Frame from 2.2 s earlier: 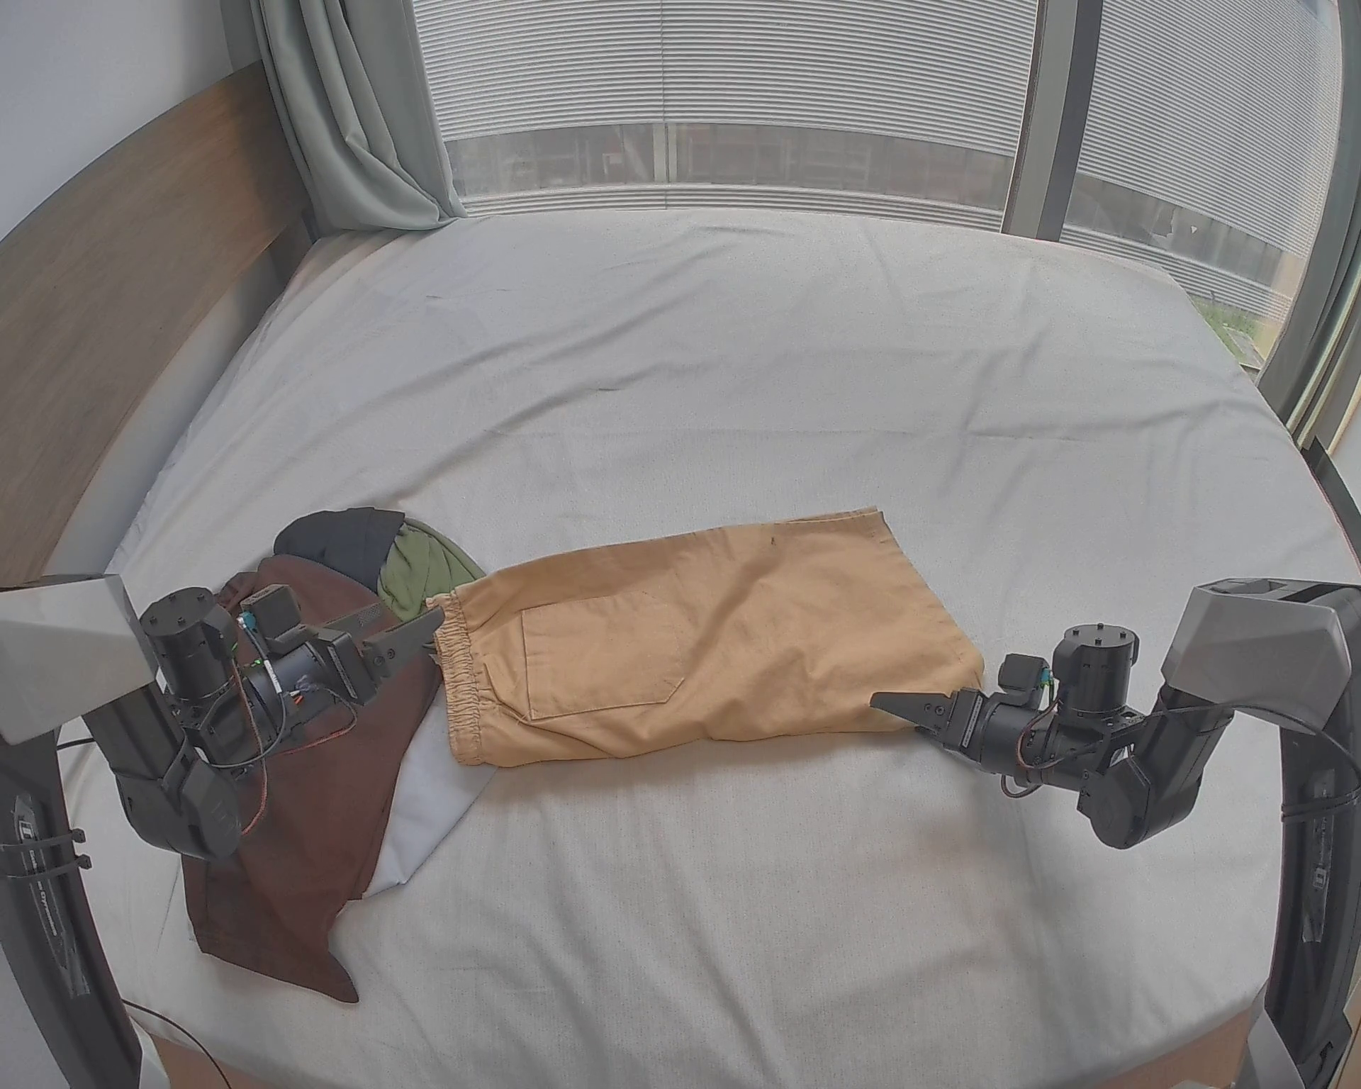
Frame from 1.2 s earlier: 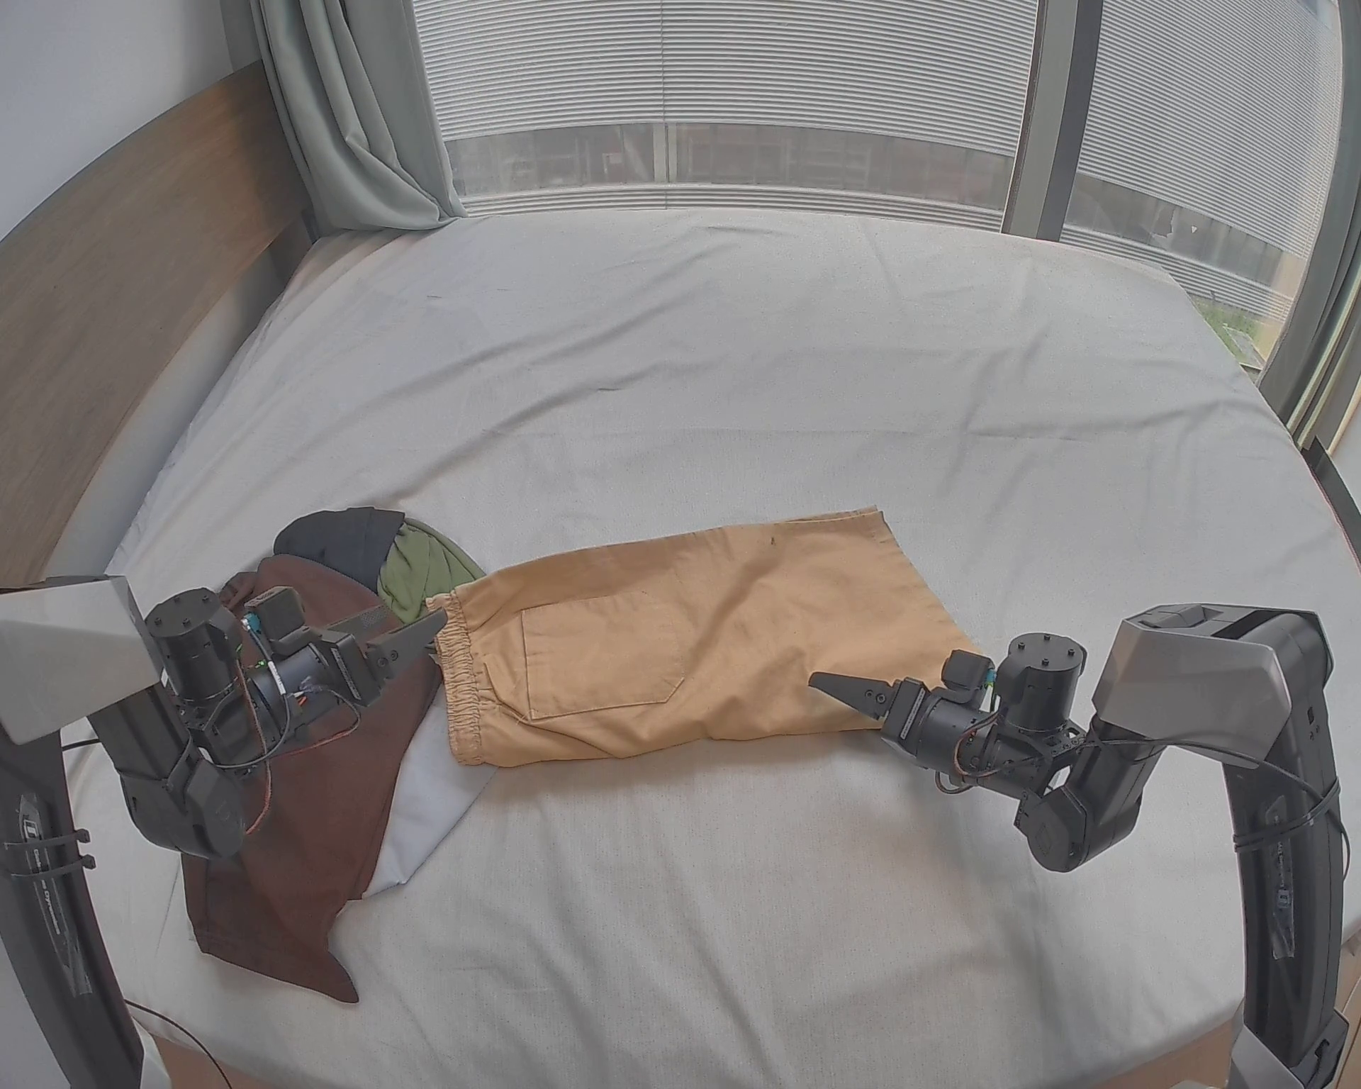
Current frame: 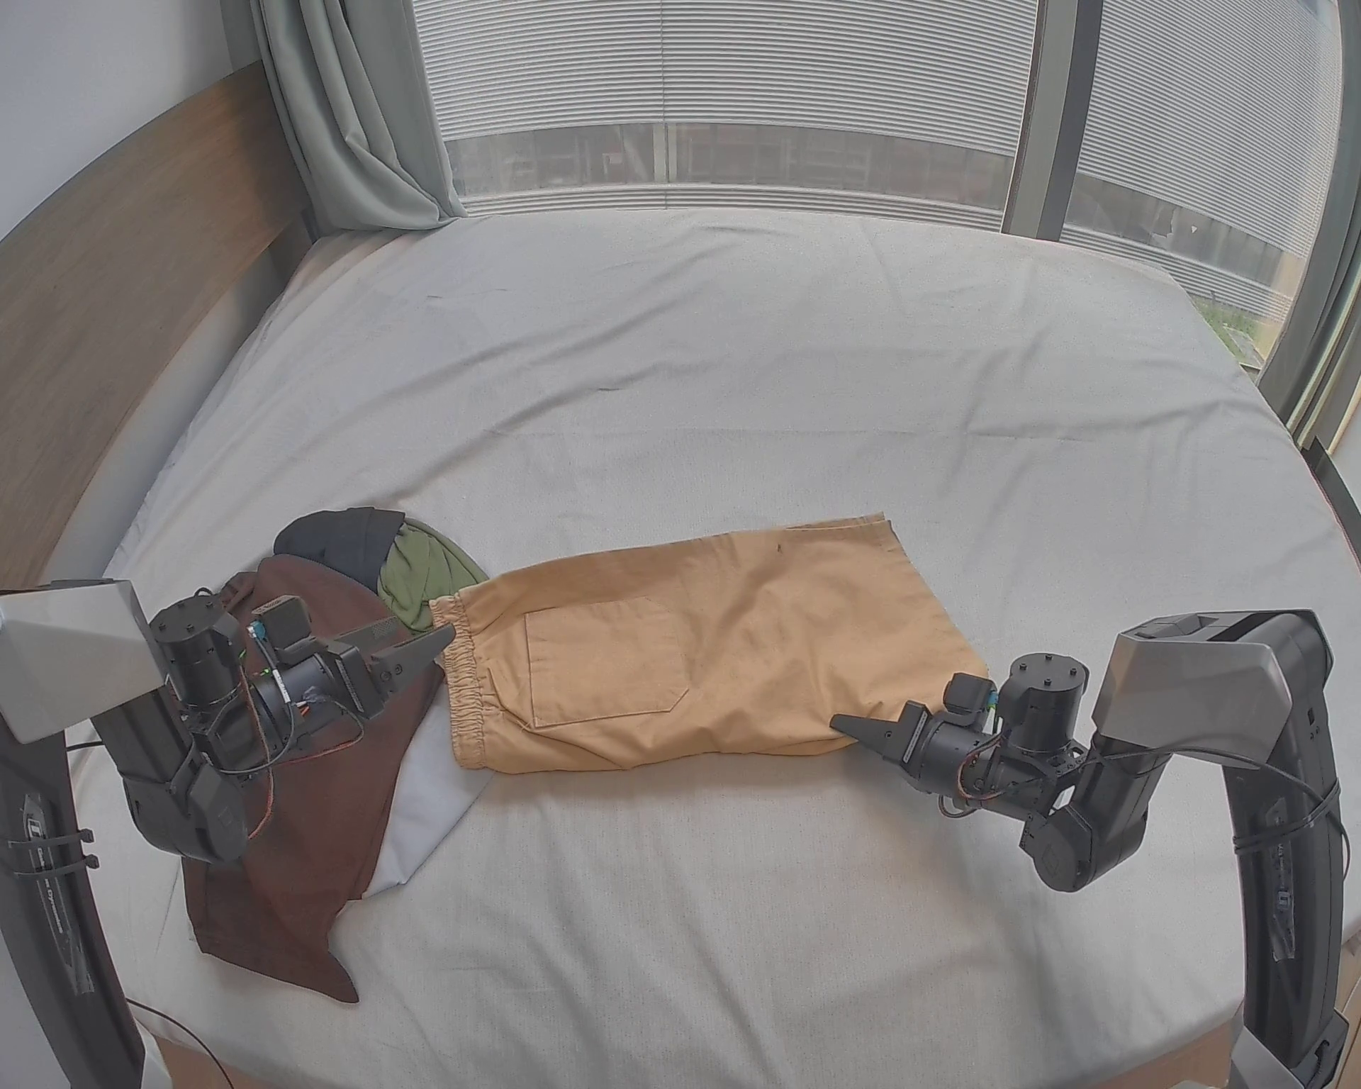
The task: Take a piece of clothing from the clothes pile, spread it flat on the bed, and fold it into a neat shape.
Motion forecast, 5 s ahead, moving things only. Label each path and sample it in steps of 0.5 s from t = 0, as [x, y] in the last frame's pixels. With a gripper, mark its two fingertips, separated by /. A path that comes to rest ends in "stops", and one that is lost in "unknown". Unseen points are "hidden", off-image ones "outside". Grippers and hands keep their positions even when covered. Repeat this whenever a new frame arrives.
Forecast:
tan shorts: [712, 653] [731, 693] [746, 723] [757, 740] [764, 749] stops
robot's left gripper: [396, 625]/[450, 633] [400, 629]/[454, 637] [409, 635]/[462, 642] [413, 636]/[467, 643] [432, 656]/[481, 663] [433, 660]/[481, 667] [432, 658]/[480, 665] [430, 657]/[478, 664] [432, 663]/[480, 670] [449, 715]/[497, 720] [489, 773]/[539, 776]
robot's right gripper: [835, 717]/[838, 719] [849, 770]/[852, 771] [879, 836]/[882, 837] [889, 855]/[892, 855] [871, 855]/[916, 859] [879, 945]/[917, 913] [923, 800]/[953, 782] [927, 647]/[959, 642] [920, 620]/[962, 623] [882, 668]/[927, 666] [874, 662]/[919, 658]

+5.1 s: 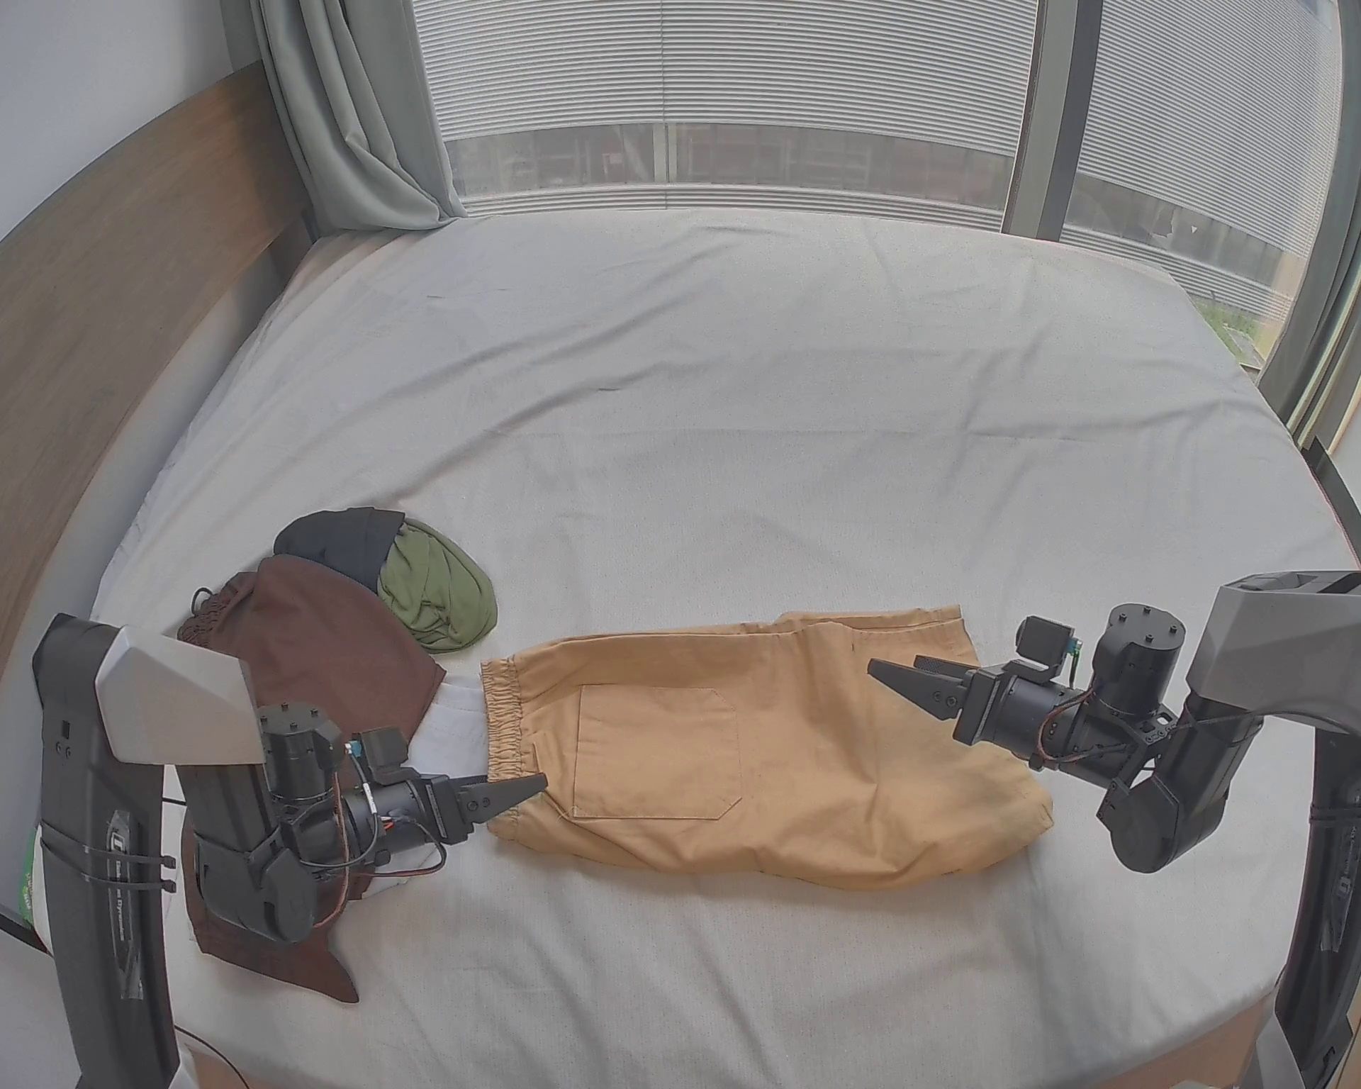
tan shorts: [766, 751] [766, 751] [766, 751] [766, 751] [766, 749] [758, 749] [750, 749] [742, 749] [707, 755] [689, 754] [700, 748]
robot's left gripper: [493, 780]/[544, 782] [513, 809]/[560, 798] [526, 794]/[564, 761] [531, 779]/[573, 746] [536, 769]/[562, 748] [533, 751]/[540, 746] [514, 742]/[520, 737] [497, 741]/[503, 737] [450, 733]/[457, 729] [437, 720]/[444, 716] [488, 700]/[495, 698]
robot's right gripper: [873, 662]/[918, 657] [872, 665]/[917, 659] [866, 673]/[913, 665] [865, 677]/[912, 669] [864, 680]/[911, 672] [861, 694]/[909, 682] stops

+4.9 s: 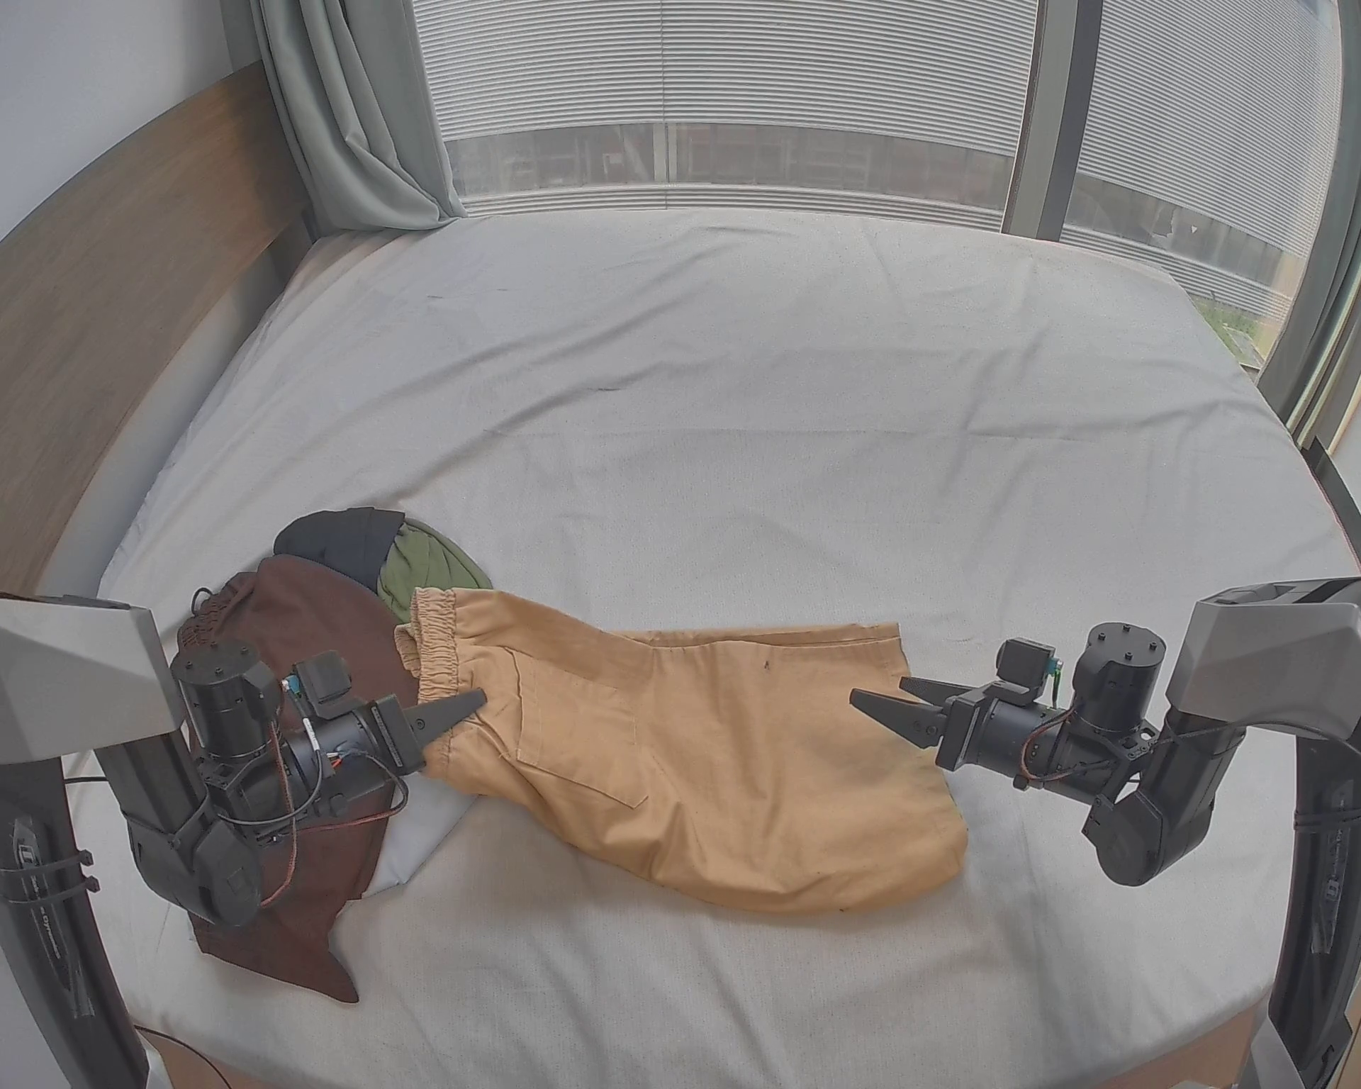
tan shorts: [698, 749] [712, 747] [725, 745] [739, 744] [760, 745] [778, 748] [787, 753] [794, 759] [800, 764] [805, 768] [810, 770]
robot's left gripper: [476, 702]/[484, 700] [521, 690]/[529, 687] [553, 690]/[561, 688] [591, 688]/[599, 687] [654, 692]/[664, 691] [702, 698]/[712, 697] [758, 703]/[767, 702] [800, 743]/[811, 742] [816, 769]/[826, 769] [803, 769]/[845, 766] [774, 753]/[841, 749]
robot's right gripper: [855, 692]/[904, 678] [856, 690]/[904, 677] [856, 688]/[904, 675] [859, 683]/[908, 670] [863, 678]/[911, 666] [867, 669]/[914, 657] [878, 641]/[926, 636] [880, 624]/[928, 621] [880, 624]/[928, 620] [879, 625]/[927, 621] [859, 660]/[908, 652]

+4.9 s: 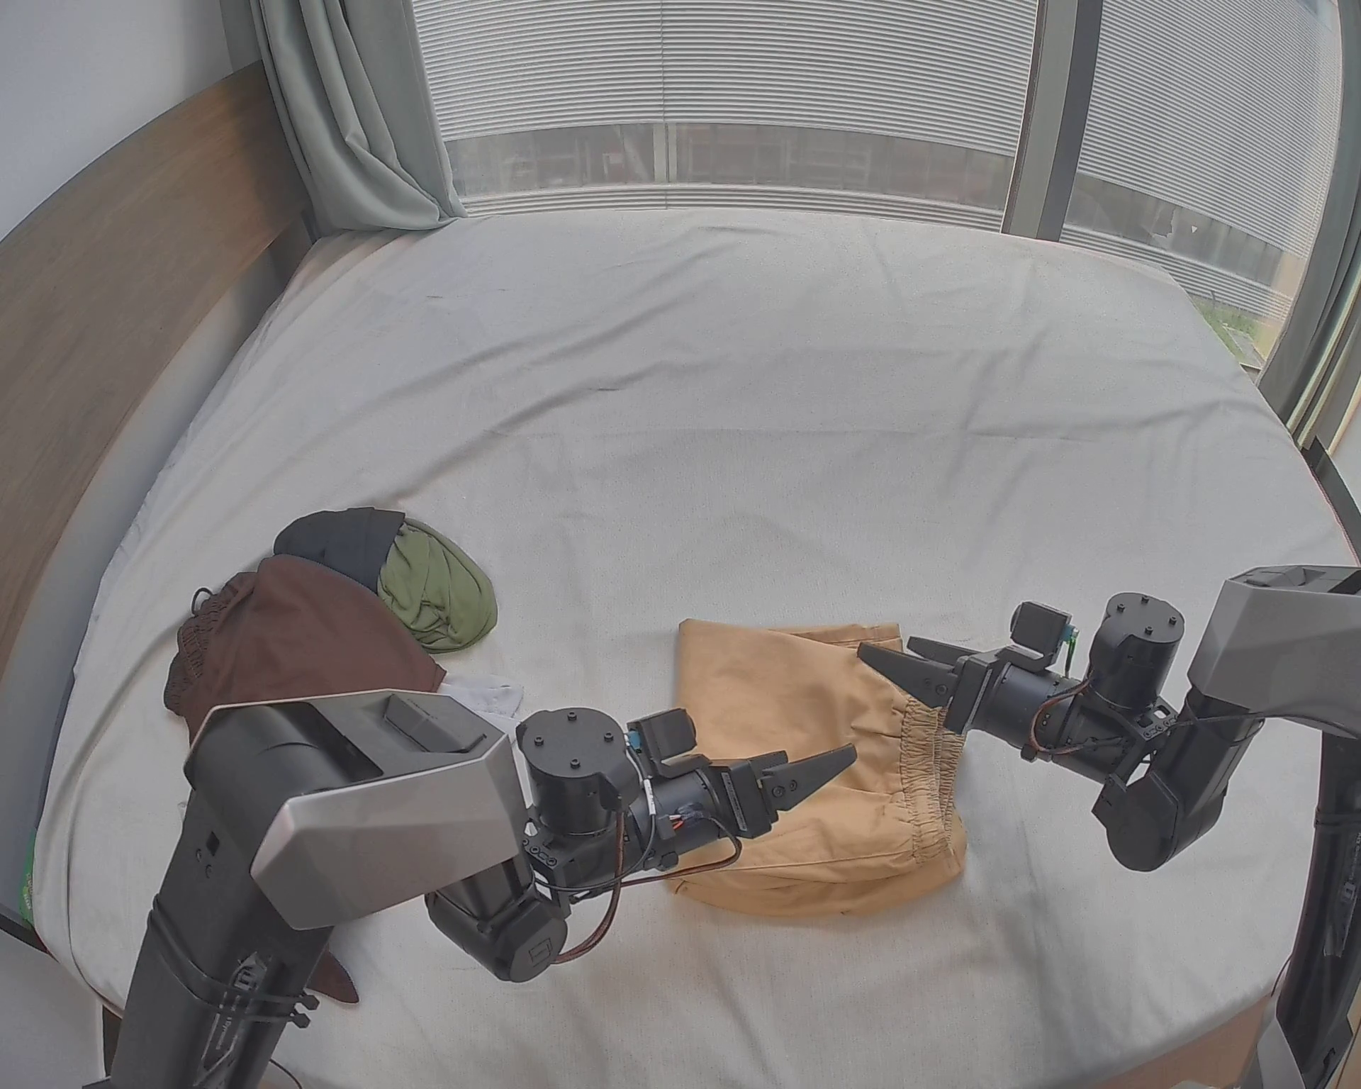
robot's left gripper: [784, 757]/[851, 755] [727, 720]/[793, 713] [615, 690]/[678, 687] [555, 675]/[617, 691] [554, 669]/[617, 689] [552, 675]/[615, 694] [501, 673]/[571, 713] [447, 714]/[528, 752] [449, 724]/[531, 763] stops
robot's right gripper: [864, 645]/[912, 638] [839, 769]/[886, 751] [833, 860]/[882, 824] [828, 792]/[876, 768] [848, 706]/[902, 698] [850, 716]/[904, 708] [858, 723]/[910, 706] [872, 772]/[927, 739] [885, 819]/[941, 787] [906, 837]/[961, 812] [910, 840]/[966, 821]

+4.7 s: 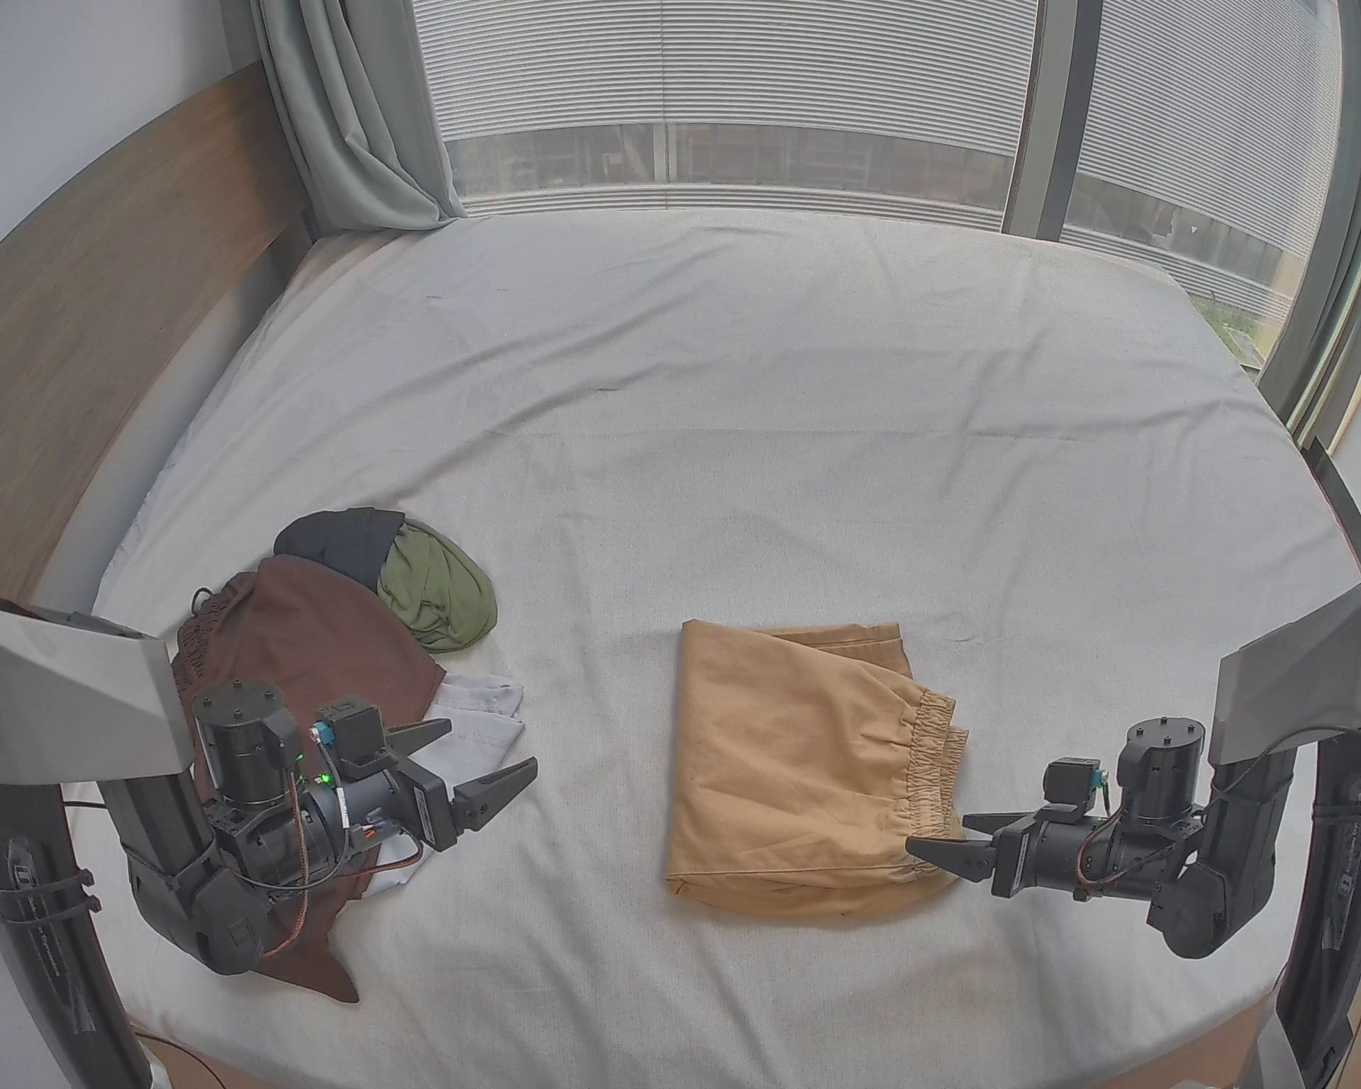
tan shorts: [810, 772] [810, 772] [809, 772] [811, 770] [807, 766] [799, 762] [797, 759] [795, 755] [791, 752] [784, 724] [768, 660]
robot's left gripper: [452, 727]/[533, 767] [454, 726]/[535, 766] [454, 727]/[535, 767] [454, 729]/[535, 769] [454, 728]/[535, 769] [453, 728]/[534, 769] [453, 729]/[534, 770] [452, 726]/[533, 767] [448, 715]/[530, 756] [444, 704]/[526, 745] [434, 689]/[516, 726]
robot's right gripper: [909, 840]/[965, 817] [910, 841]/[966, 824] [870, 837]/[927, 827] [872, 843]/[891, 839] [868, 835]/[877, 833] [862, 781]/[869, 779] [863, 761]/[868, 758] [860, 751]/[866, 748] [856, 744]/[862, 741] [855, 706]/[860, 703] [849, 586]/[851, 586]

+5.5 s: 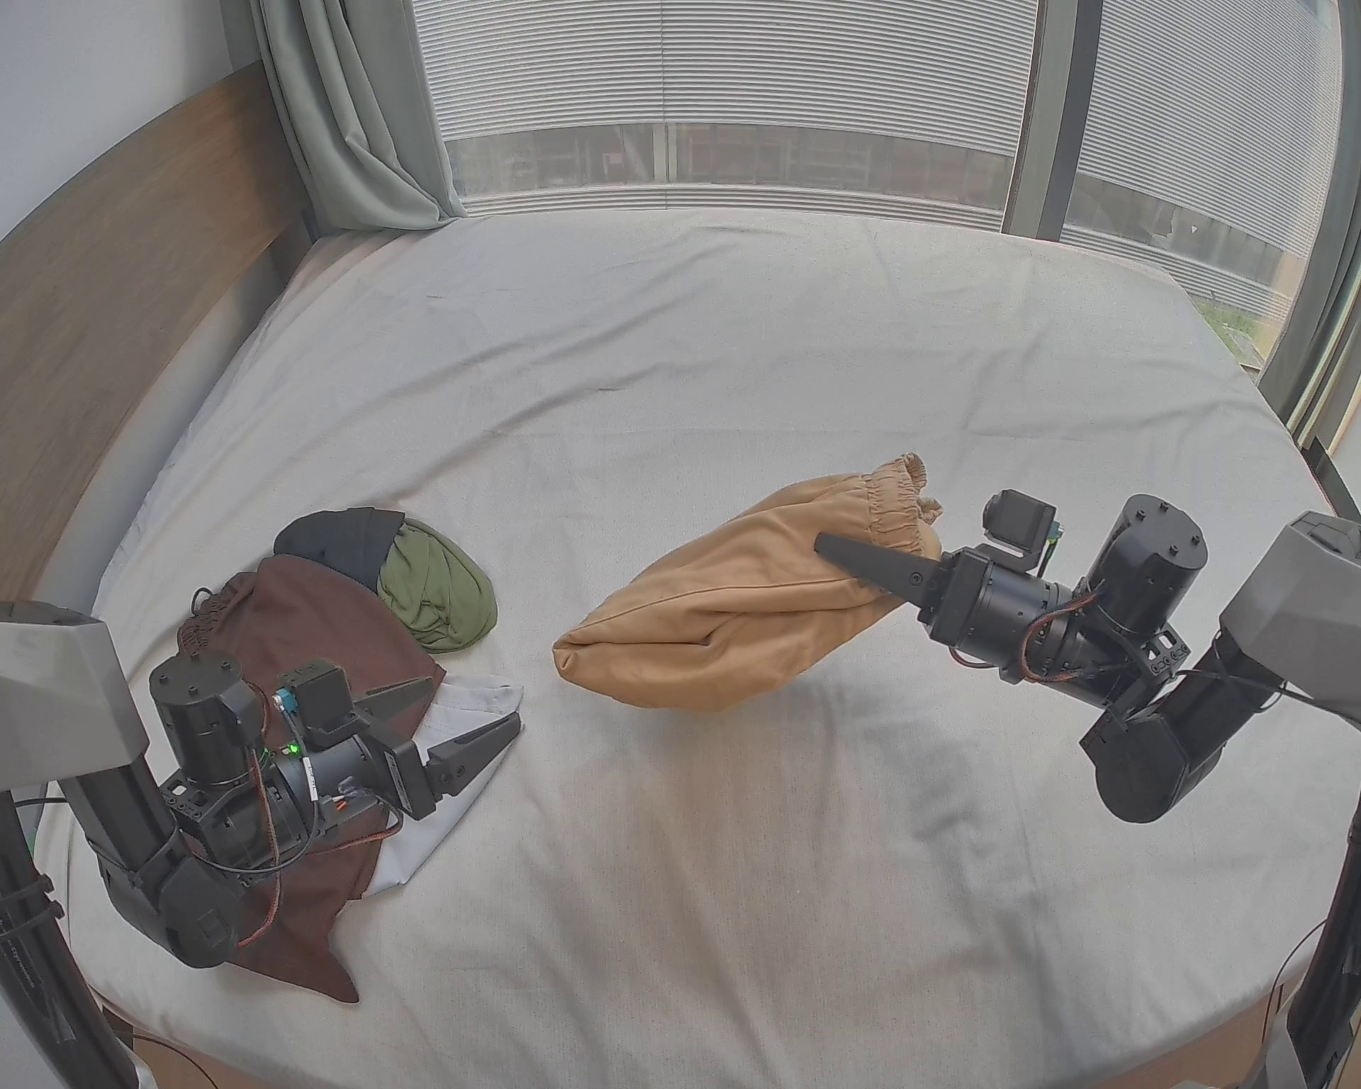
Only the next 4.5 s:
tan shorts: [746, 593] [737, 579] [729, 560] [729, 529] [727, 512] [724, 499] [727, 565] [726, 615] [732, 630] [733, 633]
robot's left gripper: [433, 686]/[515, 724] [434, 688]/[517, 726] [435, 689]/[517, 727] [439, 697]/[522, 736] [442, 704]/[524, 742] stops
robot's right gripper: [820, 538]/[823, 539] [793, 521]/[796, 523] [792, 508]/[795, 510] [791, 478]/[795, 482] [783, 457]/[787, 460] [771, 429]/[776, 433] [777, 537]/[782, 540] [788, 632]/[793, 633] [789, 665]/[794, 666] [779, 675]/[806, 680]

